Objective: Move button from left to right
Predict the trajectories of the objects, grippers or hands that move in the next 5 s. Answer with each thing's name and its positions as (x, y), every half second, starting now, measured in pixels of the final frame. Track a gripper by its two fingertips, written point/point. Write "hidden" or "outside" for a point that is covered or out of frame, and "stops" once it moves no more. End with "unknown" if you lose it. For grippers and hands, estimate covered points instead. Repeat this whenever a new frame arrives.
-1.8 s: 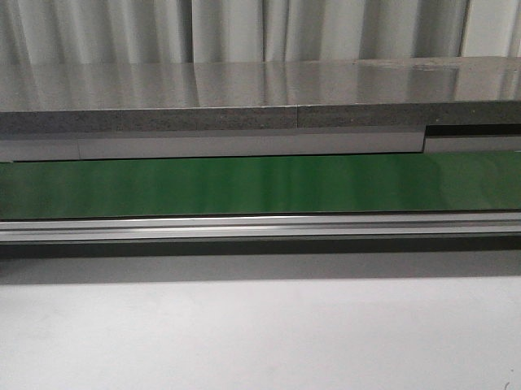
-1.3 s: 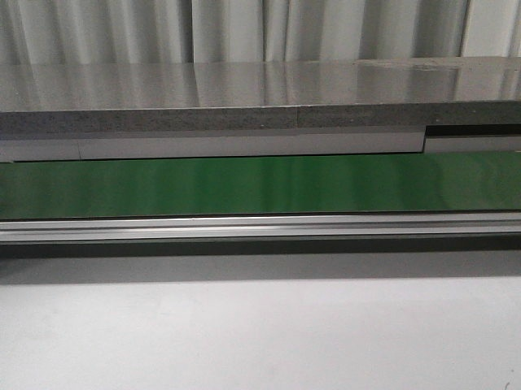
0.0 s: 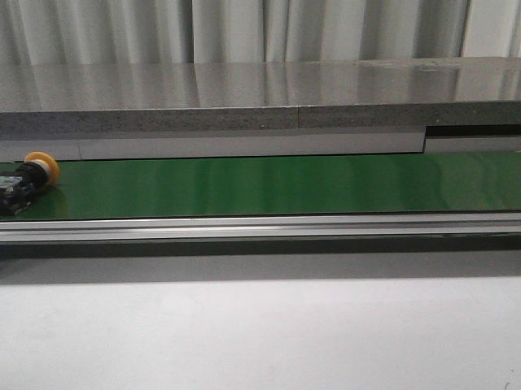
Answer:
black push button with yellow cap: (22, 184) (59, 183) (96, 182) (133, 181) (173, 180) (212, 180) (253, 179) (292, 179) (332, 178) (373, 177) (411, 176)
black robot gripper: outside outside outside outside outside outside outside outside (509, 89)/(519, 96) (440, 121)/(491, 127) (392, 168)/(455, 168)

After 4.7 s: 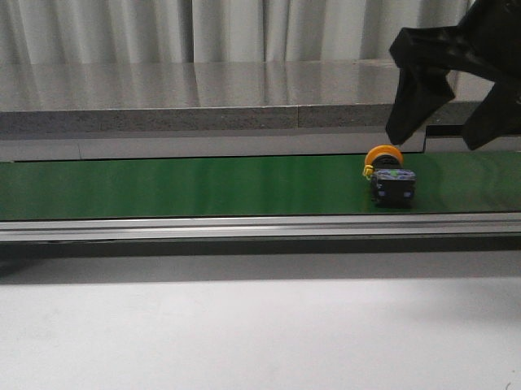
black push button with yellow cap: (390, 176) (426, 176) (423, 176) hidden hidden hidden hidden hidden hidden hidden hidden
black robot gripper: (395, 142)/(471, 147) (391, 184)/(444, 182) (401, 185)/(430, 182) (517, 106)/(519, 106) outside outside outside outside outside outside outside

